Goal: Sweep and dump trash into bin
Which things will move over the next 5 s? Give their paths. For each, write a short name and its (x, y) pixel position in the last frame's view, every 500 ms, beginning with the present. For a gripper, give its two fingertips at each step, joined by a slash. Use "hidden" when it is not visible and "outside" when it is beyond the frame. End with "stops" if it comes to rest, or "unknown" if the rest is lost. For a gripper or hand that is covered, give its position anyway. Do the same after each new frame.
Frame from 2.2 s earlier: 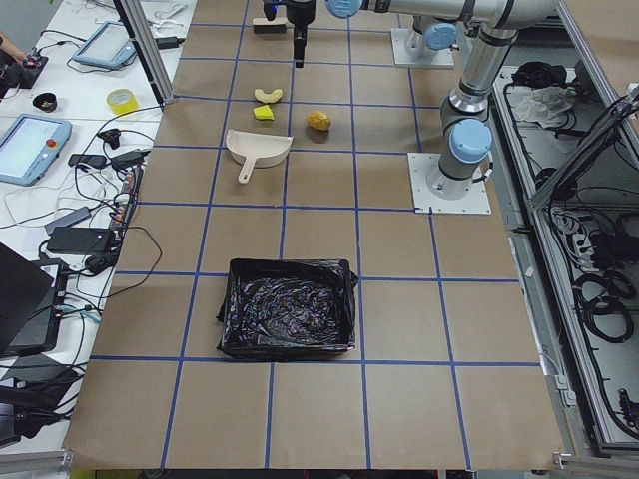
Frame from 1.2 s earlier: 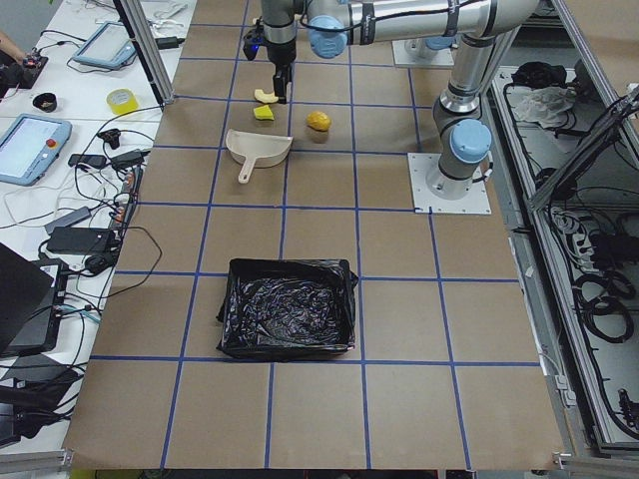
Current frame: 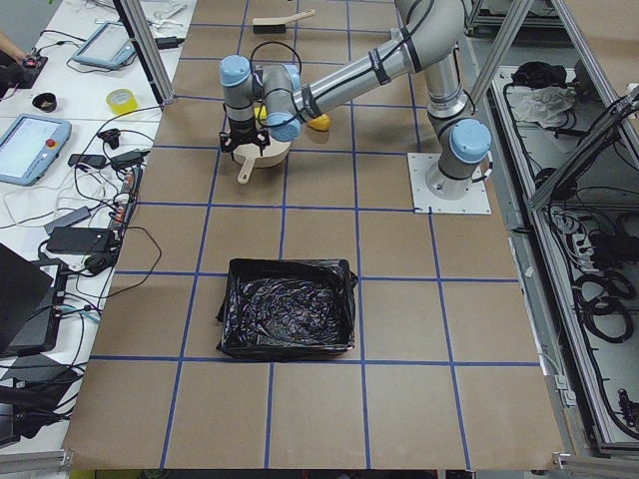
hand brush with black bristles: (280, 22) (280, 22) (280, 22) (280, 22) (278, 21) (277, 20) (277, 30) (279, 49) hidden hidden hidden
robot's left gripper: (235, 159)/(261, 155) (238, 168)/(263, 166) (239, 173)/(265, 171) (243, 175)/(264, 173) (247, 175)/(257, 175) (248, 173)/(257, 173) (249, 174)/(259, 174) (250, 174)/(259, 174) (250, 174)/(259, 174) (250, 171)/(259, 171) (250, 169)/(259, 168)
robot's right gripper: (289, 3)/outside (295, 20)/(292, 9) (300, 26)/(297, 15) (303, 25)/(301, 17) (305, 23)/(304, 20) (303, 21)/(302, 17) (300, 30)/(299, 27) (305, 52)/(305, 48) (314, 71)/(315, 67) (314, 81)/(315, 77) (309, 97)/(310, 92)

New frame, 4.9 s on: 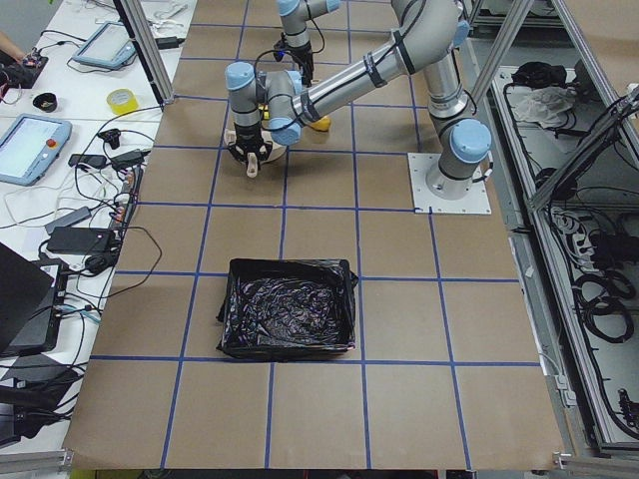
beige dustpan: (256, 148) (256, 145) (256, 145) (256, 145) (256, 145) (261, 153) (279, 154) (293, 154) (300, 152) (307, 151) (312, 150)
hand brush with black bristles: hidden hidden (282, 129) (281, 127) (281, 124) hidden hidden (301, 70) hidden hidden hidden
robot's left gripper: (250, 169)/(259, 169) (250, 167)/(260, 167) (250, 167)/(259, 166) (250, 166)/(259, 166) (250, 167)/(259, 167) (255, 176)/(265, 176) (273, 179)/(282, 178) (293, 176)/(303, 175) (308, 172)/(318, 171) stops
robot's right gripper: (310, 91)/(312, 87) (305, 111)/(307, 107) (303, 131)/(306, 127) (305, 137)/(308, 133) (309, 129)/(312, 125) (312, 110)/(315, 105) (316, 85)/(318, 80) (342, 79)/(344, 74) (353, 89)/(355, 84) (355, 102)/(357, 97) (354, 115)/(356, 110)

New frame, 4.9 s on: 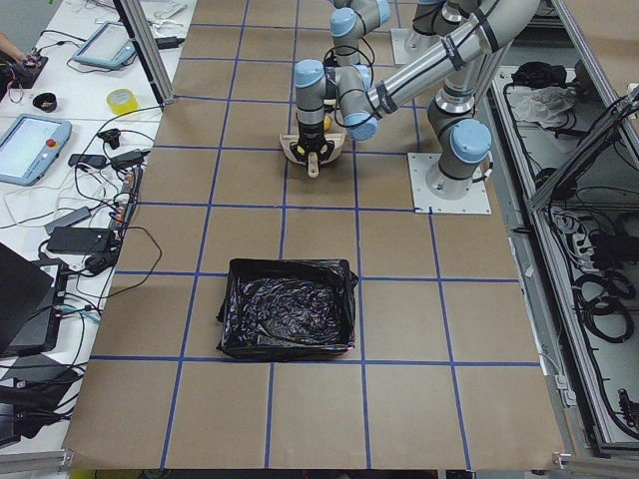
beige dustpan: (312, 150) (312, 150) (312, 150) (310, 150) (305, 153) (299, 156) (292, 167) (286, 183) (301, 240) (314, 293) (319, 321)
hand brush with black bristles: hidden (321, 113) (320, 117) (317, 117) (309, 96) (302, 75) (283, 44) (262, 12) (265, 13) stops
orange-yellow potato-like lump: (318, 121) (317, 124) (308, 128) (295, 133) (288, 137) (281, 140) (272, 149) (263, 164) (280, 220) (295, 274) (297, 307)
pale curved bread piece: hidden hidden hidden hidden hidden (282, 155) (275, 164) (268, 180) (286, 238) (302, 293) (307, 324)
yellow sponge piece: hidden hidden hidden hidden hidden (289, 161) (284, 171) (280, 188) (300, 246) (319, 302) (326, 331)
robot's left gripper: (309, 171)/(318, 170) (309, 171)/(319, 170) (309, 170)/(318, 170) (308, 170)/(318, 169) (306, 174)/(316, 173) (303, 184)/(313, 183) (293, 192)/(304, 190) (295, 221)/(306, 218) (311, 283)/(324, 280) (339, 342)/(353, 337) (352, 367)/(365, 360)
robot's right gripper: (355, 112)/(356, 107) (356, 122)/(358, 118) (350, 137)/(353, 133) (350, 138)/(353, 134) (356, 126)/(359, 121) (338, 91)/(341, 86) (306, 51)/(307, 46) (290, 20)/(291, 16) stops

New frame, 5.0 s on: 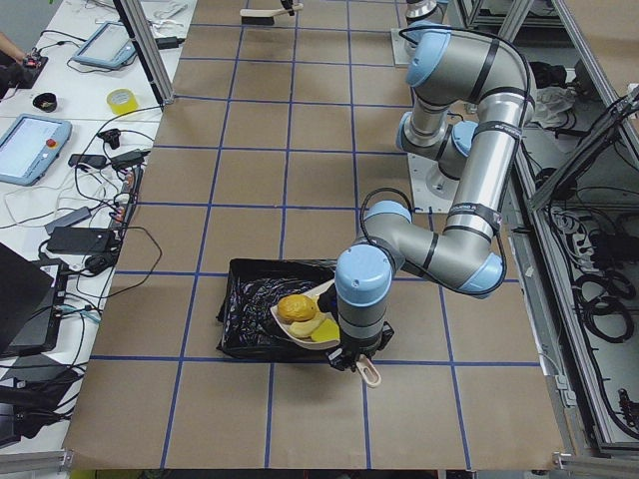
beige dustpan: (319, 321) (320, 317) (316, 314) (310, 312) (302, 310) (292, 303) (290, 299) (290, 296) (291, 293) (278, 256) (266, 217)
orange-yellow potato-like lump: (297, 307) (295, 305) (291, 300) (286, 292) (282, 285) (290, 281) hidden hidden hidden hidden hidden
pale curved bread piece: (307, 324) (303, 323) hidden hidden hidden (305, 277) hidden hidden hidden hidden hidden
yellow sponge piece: (326, 331) (319, 329) (309, 322) (297, 311) (287, 300) (288, 289) (283, 297) (274, 312) (266, 327) (270, 332) (276, 335)
robot's left gripper: (352, 367)/(365, 360) (342, 358)/(356, 351) (324, 353)/(339, 348) (311, 347)/(327, 344) (295, 336)/(311, 333) (283, 317)/(300, 316) (284, 312)/(302, 311) (283, 295)/(302, 294) (283, 294)/(301, 294) (281, 294)/(299, 294) (264, 257)/(279, 259)
robot's right gripper: (292, 18)/(293, 14) (295, 20)/(295, 17) (295, 21)/(295, 18) (291, 23)/(291, 17) (287, 20)/(289, 8) (288, 4)/outside outside outside outside stops

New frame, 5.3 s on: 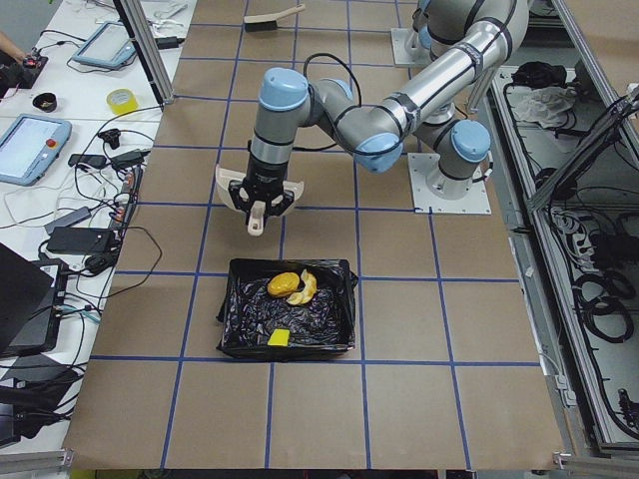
beige dustpan: (259, 196) (253, 165) (248, 135) (245, 119) (244, 118) (243, 118) (242, 120) (241, 129) (243, 136) (248, 142) (254, 148)
robot's left gripper: (249, 224)/(262, 226) (235, 164)/(247, 165) (239, 150)/(250, 151) (241, 153)/(252, 153) (241, 153)/(252, 153) (238, 149)/(248, 150) (237, 151)/(247, 151) (234, 159)/(244, 159) (236, 168)/(246, 170) stops

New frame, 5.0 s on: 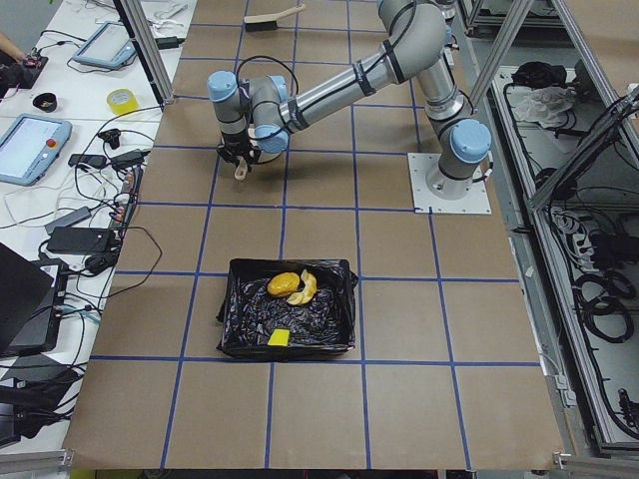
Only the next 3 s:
robot's left gripper: (241, 170)/(250, 170) (237, 167)/(251, 168) (239, 141)/(258, 139) (262, 91)/(281, 84) (285, 71)/(300, 56) (290, 71)/(303, 55) (291, 72)/(302, 55)

